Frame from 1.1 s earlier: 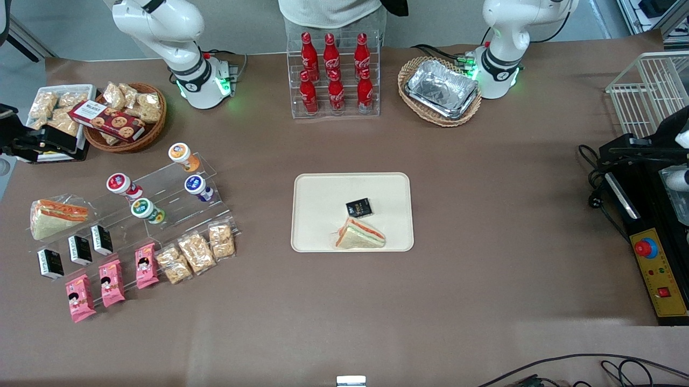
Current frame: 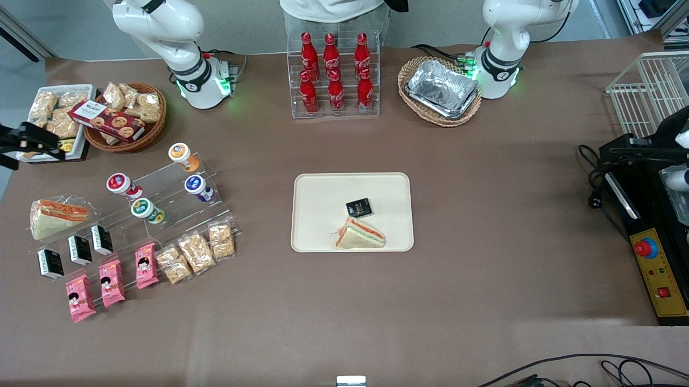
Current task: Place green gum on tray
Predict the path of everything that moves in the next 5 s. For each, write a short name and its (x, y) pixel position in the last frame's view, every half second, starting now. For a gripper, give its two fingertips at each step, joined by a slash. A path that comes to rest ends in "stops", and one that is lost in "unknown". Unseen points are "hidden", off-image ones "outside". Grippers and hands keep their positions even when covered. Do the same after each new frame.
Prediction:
green gum bottle: (148, 211) (148, 211) (148, 211) (148, 211) (148, 211) (148, 211) (143, 212) (142, 185) (147, 146) (266, 142) (309, 167)
black gripper: (62, 154)/(59, 140) (62, 162)/(58, 147) (107, 191)/(103, 179) (145, 206)/(143, 194) (155, 210)/(154, 198) (154, 214)/(154, 201) (148, 216)/(149, 203) (146, 188)/(146, 174) (149, 147)/(148, 131) (267, 147)/(273, 133) (309, 171)/(318, 160)

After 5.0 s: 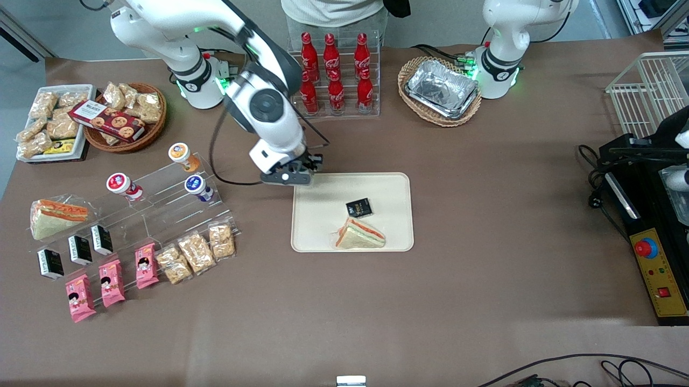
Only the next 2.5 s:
green gum bottle: (310, 168) (314, 174) (317, 180) stops
black gripper: (310, 172)/(320, 161) (314, 179)/(324, 168) (318, 186)/(329, 175) (299, 190)/(307, 179) (242, 190)/(246, 178) (185, 189)/(184, 177)

